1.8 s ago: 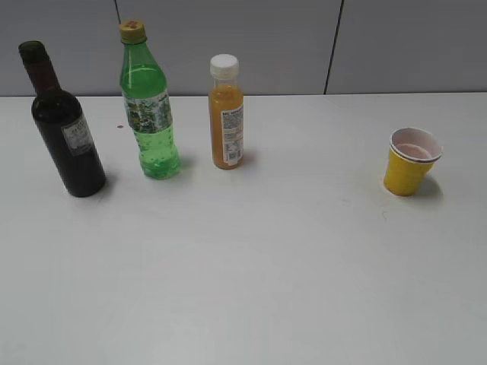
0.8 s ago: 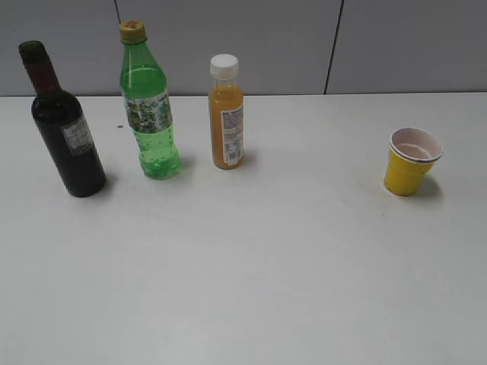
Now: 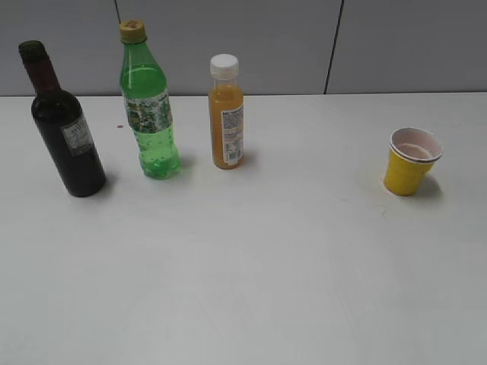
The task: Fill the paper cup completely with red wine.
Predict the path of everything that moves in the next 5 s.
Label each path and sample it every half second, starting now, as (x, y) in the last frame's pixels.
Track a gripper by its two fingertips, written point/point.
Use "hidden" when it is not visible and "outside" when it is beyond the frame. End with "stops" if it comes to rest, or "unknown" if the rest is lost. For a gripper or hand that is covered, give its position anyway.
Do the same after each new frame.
yellow paper cup: (412, 161) (412, 161) (412, 161) (412, 161) (412, 161) (412, 161) (412, 161) (413, 160) (394, 155) (340, 166) (294, 197)
robot's right gripper: outside outside (460, 154)/outside (408, 190)/(456, 185) (394, 187)/(439, 182) (382, 181)/(423, 176) (380, 176)/(418, 173) (381, 171)/(412, 169) (373, 166)/(398, 162) (317, 185)/(332, 167) (248, 231)/(258, 209)

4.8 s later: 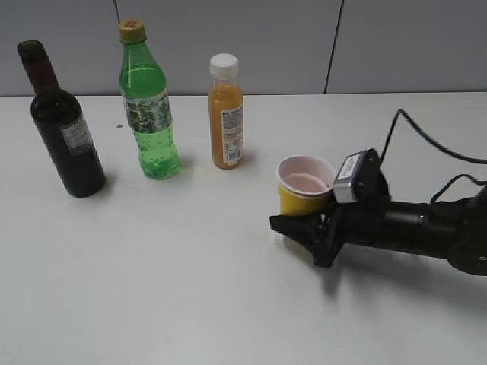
yellow paper cup: (304, 193) (277, 202) (251, 210) (228, 217) stops
robot's right gripper: (279, 216)/(292, 196) (207, 246)/(212, 217) (206, 246)/(211, 218) (208, 254)/(218, 213) (262, 250)/(276, 214) (339, 157)/(370, 135) (410, 87)/(450, 76) (481, 59)/outside outside outside outside

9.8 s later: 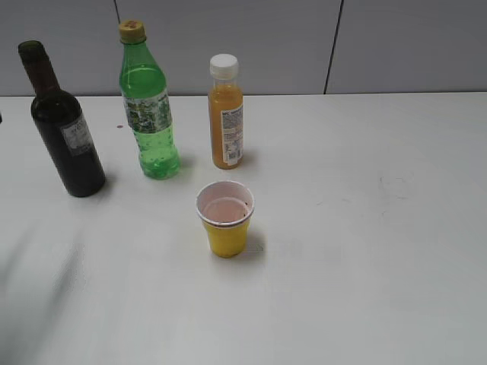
dark red wine bottle: (64, 126) (64, 126) (64, 126) (64, 126) (67, 124) (68, 122) (68, 120) (70, 120) (67, 123) (53, 116) (69, 122)
robot's left gripper: outside (2, 129)/(48, 133) (26, 149)/(75, 157) (25, 149)/(79, 151) (42, 131)/(92, 130) (46, 128)/(93, 129) (51, 110)/(94, 112) (58, 109)/(95, 111) (55, 112)/(93, 115) (38, 102)/(83, 107) (65, 107)/(112, 116)

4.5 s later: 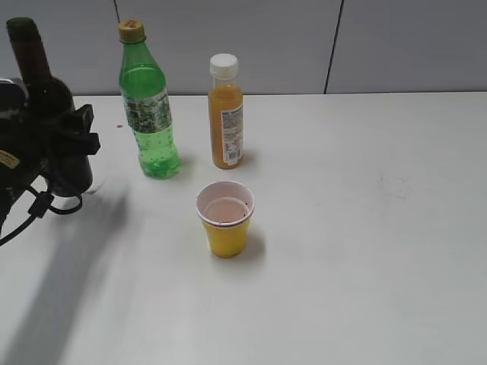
dark red wine bottle: (52, 116) (68, 122) (84, 128) (99, 134) (101, 152) (106, 161) (111, 165) (109, 161) (106, 159) stops
robot's left gripper: (37, 104)/(81, 108) (64, 106)/(111, 115) (73, 117)/(120, 129) (78, 113)/(124, 130) (85, 129)/(129, 151) (97, 134)/(133, 164) (108, 136)/(135, 171) (108, 131)/(129, 168) (105, 125)/(121, 163) (107, 125)/(118, 164) (108, 125)/(117, 164)

